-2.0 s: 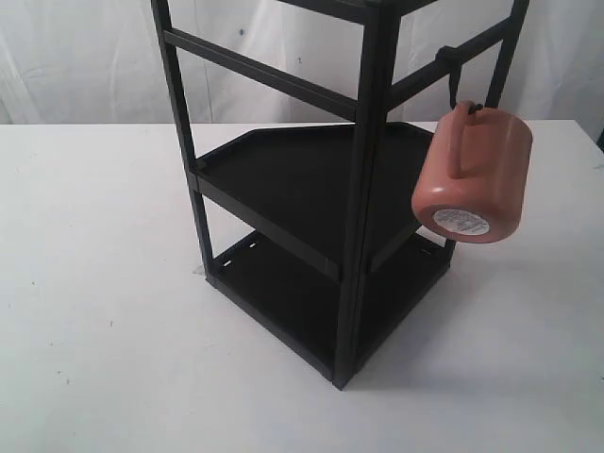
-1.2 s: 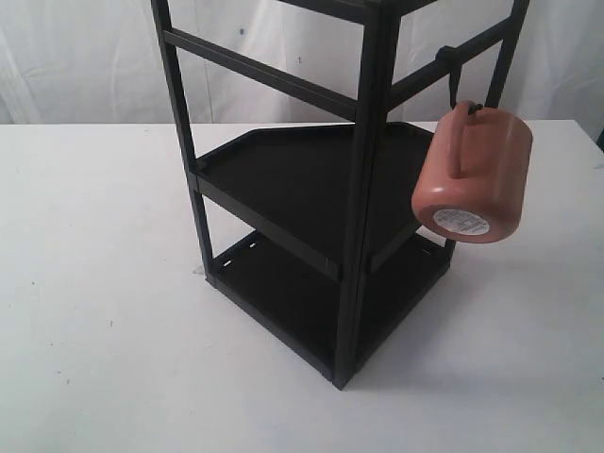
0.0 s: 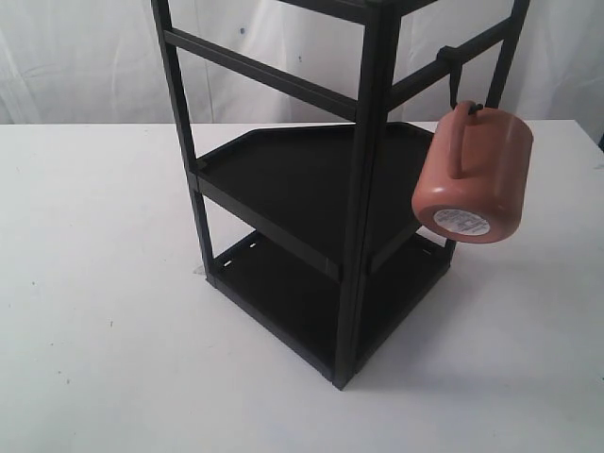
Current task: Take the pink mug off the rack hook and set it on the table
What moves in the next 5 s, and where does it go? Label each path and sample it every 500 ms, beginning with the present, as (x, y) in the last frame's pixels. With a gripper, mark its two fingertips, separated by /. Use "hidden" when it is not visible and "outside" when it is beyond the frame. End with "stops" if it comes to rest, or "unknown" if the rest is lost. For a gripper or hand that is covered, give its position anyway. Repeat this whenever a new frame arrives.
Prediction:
pink mug: (473, 174) (473, 174) (473, 174) (473, 174) (473, 174) (472, 174) (471, 176) (485, 184) (512, 198) (540, 211) (560, 245)
robot's right gripper: outside (515, 151)/(515, 151) (465, 108)/(466, 108) (460, 118)/(495, 114) (441, 138)/(474, 139) (419, 139)/(450, 139) (415, 145)/(439, 145) (430, 147)/(437, 147) (454, 142)/(462, 141) (484, 180)/(493, 178) (504, 306)/(513, 305)

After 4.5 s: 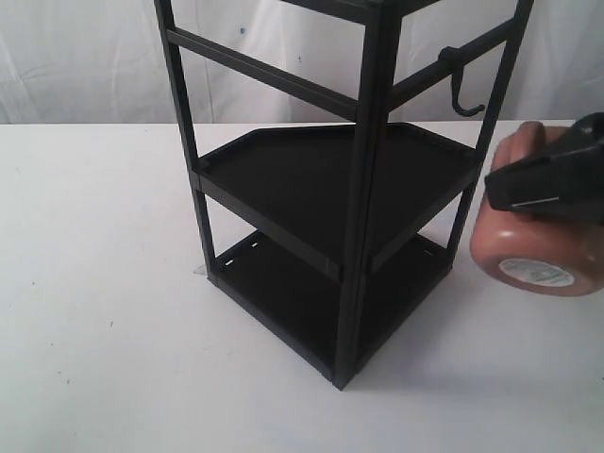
pink mug: (542, 212) (561, 247) (580, 281) (579, 295) (548, 277) (524, 265) (525, 277) (527, 288) (520, 301) (514, 306) (514, 308)
robot's right gripper: (488, 182)/(496, 180) (506, 300)/(514, 300) (534, 228)/(543, 228) (520, 272)/(530, 270) (485, 266)/(494, 260) (465, 293)/(473, 287) (482, 305)/(489, 298) (478, 299)/(484, 293) (470, 324)/(477, 319) (462, 320)/(471, 314) (455, 322)/(477, 308)

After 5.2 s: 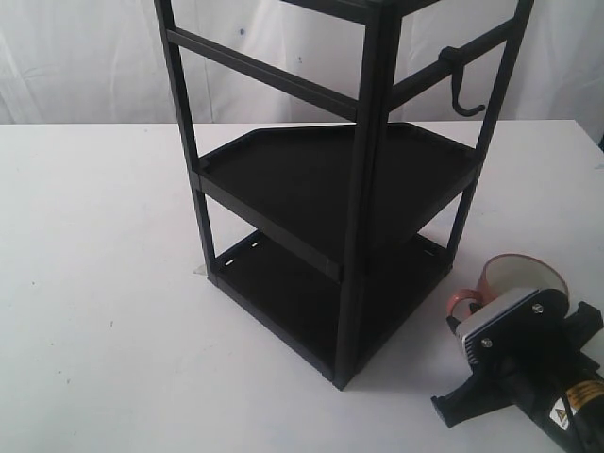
robot's right gripper: (455, 322)/(477, 308) (430, 316)/(453, 305) (462, 264)/(473, 260) (531, 252)/(531, 252) (516, 200)/(517, 200) (510, 262)/(510, 262) outside outside outside outside outside

